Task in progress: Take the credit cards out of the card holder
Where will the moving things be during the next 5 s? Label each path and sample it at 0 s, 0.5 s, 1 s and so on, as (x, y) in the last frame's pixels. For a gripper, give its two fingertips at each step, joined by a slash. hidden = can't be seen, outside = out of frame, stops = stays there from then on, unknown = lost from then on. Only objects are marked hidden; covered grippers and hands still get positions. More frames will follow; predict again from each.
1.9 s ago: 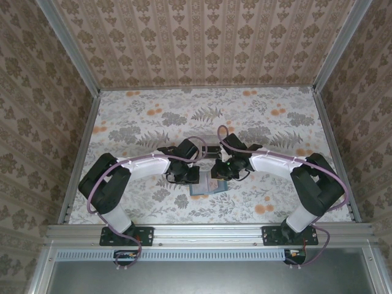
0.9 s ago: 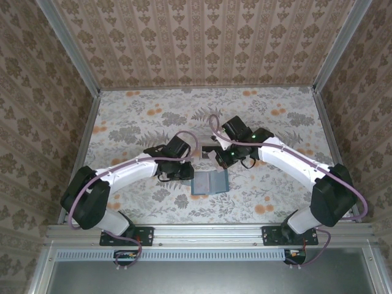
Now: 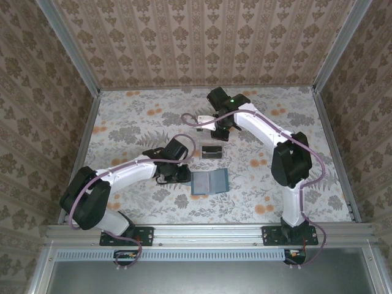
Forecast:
robot's left gripper: (185, 179)/(188, 179) (182, 180)/(186, 180) (181, 180)/(185, 179) (180, 180)/(184, 179) (180, 181)/(184, 180) (187, 180)/(190, 180) (188, 182)/(190, 182) (190, 185)/(192, 185) stops
robot's right gripper: (215, 136)/(215, 136) (213, 142)/(213, 141) (214, 143)/(214, 141) (213, 138)/(213, 135) (214, 141)/(215, 138) (216, 137)/(218, 134) (219, 153)/(222, 152) (213, 164)/(216, 164) (203, 180)/(206, 181) (198, 183)/(202, 183) (205, 181)/(213, 180)

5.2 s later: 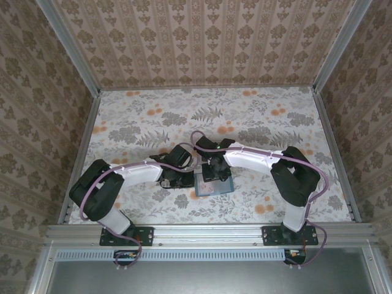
robot's left gripper: (191, 185)/(192, 185) (191, 185)/(192, 185) (191, 186)/(193, 186) (192, 186)/(193, 186) (192, 184)/(194, 184) (200, 182)/(201, 182) stops
robot's right gripper: (208, 179)/(218, 178) (216, 178)/(220, 177) (224, 180)/(225, 179) (229, 180)/(235, 178) (224, 176)/(230, 175) (211, 176)/(214, 176) (206, 179)/(210, 179) (207, 180)/(212, 181) (210, 181)/(215, 181) stops

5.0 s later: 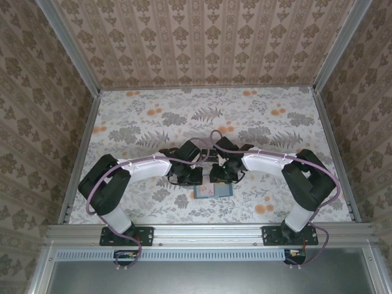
pink floral credit card: (207, 186) (208, 186) (208, 186) (209, 186) (209, 185) (208, 185) (214, 184) (217, 184) (216, 184) (218, 175) (221, 161)
robot's left gripper: (199, 184)/(200, 184) (199, 184)/(200, 184) (199, 185)/(200, 185) (199, 185)/(200, 185) (199, 185)/(199, 185) (199, 185)/(200, 185) (199, 185)/(199, 185) (199, 185)/(200, 185) (199, 185)/(200, 185) (197, 185)/(199, 185) (194, 178)/(197, 178)
robot's right gripper: (213, 181)/(218, 182) (210, 181)/(214, 181) (209, 181)/(215, 182) (211, 182)/(218, 183) (211, 182)/(217, 183) (211, 181)/(214, 182) (218, 180)/(219, 180) (221, 179)/(223, 179) (217, 178)/(219, 178) (222, 174)/(222, 174) (221, 157)/(221, 157)

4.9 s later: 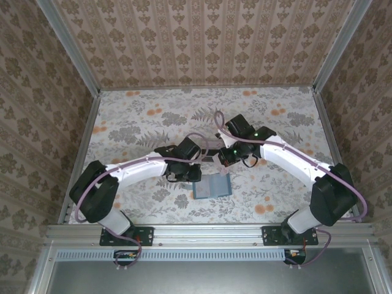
blue card holder: (212, 186) (212, 186) (212, 186) (212, 186) (214, 185) (218, 185) stops
pink floral credit card: (221, 164) (222, 149) (217, 143) (212, 144) stops
pink floral credit card: (203, 186) (203, 186) (203, 186) (203, 186) (205, 186) (209, 187) stops
robot's left gripper: (196, 178)/(198, 179) (186, 181)/(189, 181) (183, 184)/(185, 183) (181, 183)/(184, 182) (181, 183)/(184, 182) (189, 184)/(191, 184) (193, 179)/(197, 179) (200, 186)/(201, 186) (198, 189)/(199, 189) stops
robot's right gripper: (221, 160)/(222, 160) (218, 145)/(219, 144) (213, 139)/(213, 138) (211, 141)/(211, 140) (212, 139)/(213, 135) (218, 143)/(221, 140) (225, 151)/(229, 150) (225, 166)/(229, 167) (219, 177)/(223, 178) (204, 186)/(208, 187) (206, 185)/(211, 186)

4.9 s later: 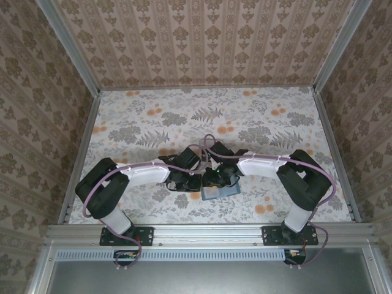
robot's left gripper: (197, 189)/(198, 189) (197, 190)/(197, 190) (196, 190)/(197, 190) (195, 190)/(196, 190) (193, 188)/(194, 188) (201, 182)/(202, 182) (209, 183)/(210, 183) (214, 184)/(215, 184) (217, 185)/(219, 185) (211, 181)/(212, 181) (202, 185)/(203, 185)
robot's right gripper: (204, 186)/(209, 186) (213, 184)/(223, 183) (224, 183)/(227, 182) (229, 185)/(233, 184) (234, 188)/(238, 187) (231, 180)/(235, 179) (219, 176)/(222, 176) (223, 173)/(226, 173) (225, 179)/(228, 180) (220, 183)/(222, 184) (211, 181)/(213, 182)

